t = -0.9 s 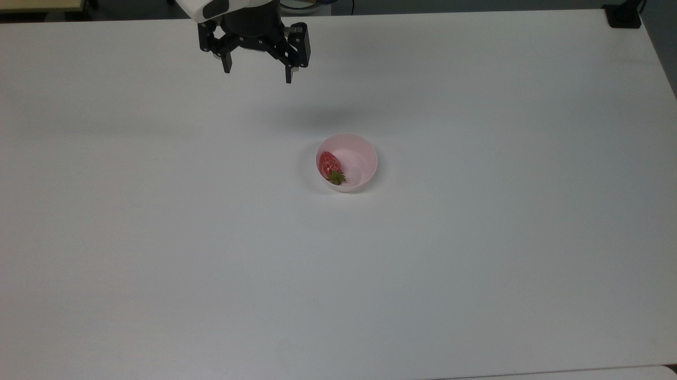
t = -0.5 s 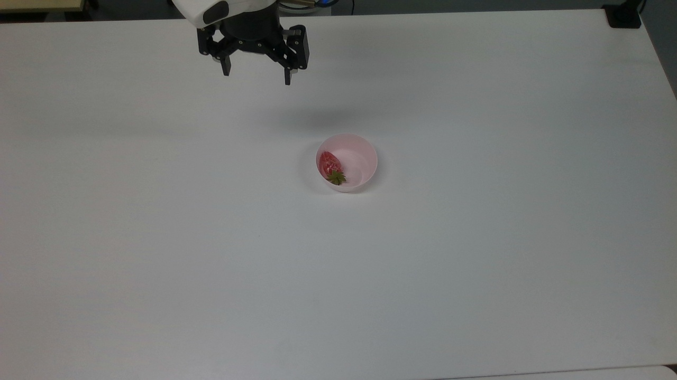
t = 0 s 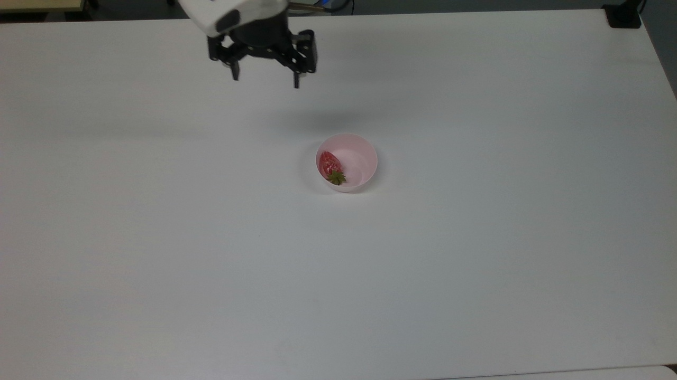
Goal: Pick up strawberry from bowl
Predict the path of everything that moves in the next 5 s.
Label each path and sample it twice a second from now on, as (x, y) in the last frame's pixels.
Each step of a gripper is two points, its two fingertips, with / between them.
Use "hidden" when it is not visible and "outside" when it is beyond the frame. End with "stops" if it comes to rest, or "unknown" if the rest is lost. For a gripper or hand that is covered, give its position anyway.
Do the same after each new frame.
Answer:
gripper: (242, 78)/(296, 84) (311, 112)/(357, 114) (341, 154)/(376, 157) (339, 167)/(370, 171) (336, 171)/(367, 174) (342, 175)/(358, 177) (342, 176)/(356, 177) (330, 166)/(363, 169) (316, 159)/(361, 163) (317, 160)/(356, 164) (318, 163)/(354, 166)

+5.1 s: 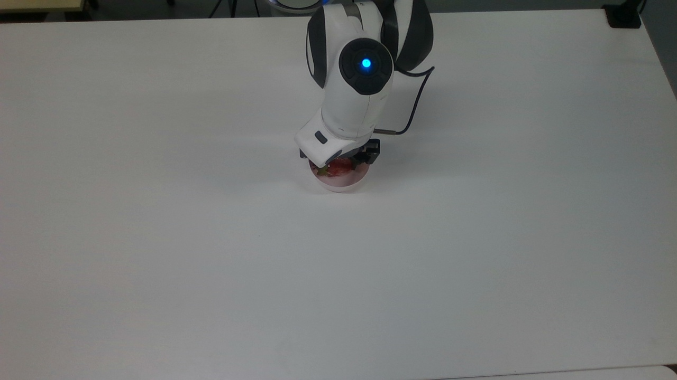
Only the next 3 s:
red strawberry: (334, 166) (334, 162) (326, 152) (262, 148) (205, 163) (209, 173) (215, 172)
gripper: (319, 164)/(354, 168) (329, 172)/(347, 173) (330, 169)/(345, 170) (253, 157)/(271, 159) (198, 166)/(220, 170) (181, 159)/(229, 168) (217, 75)/(272, 79)

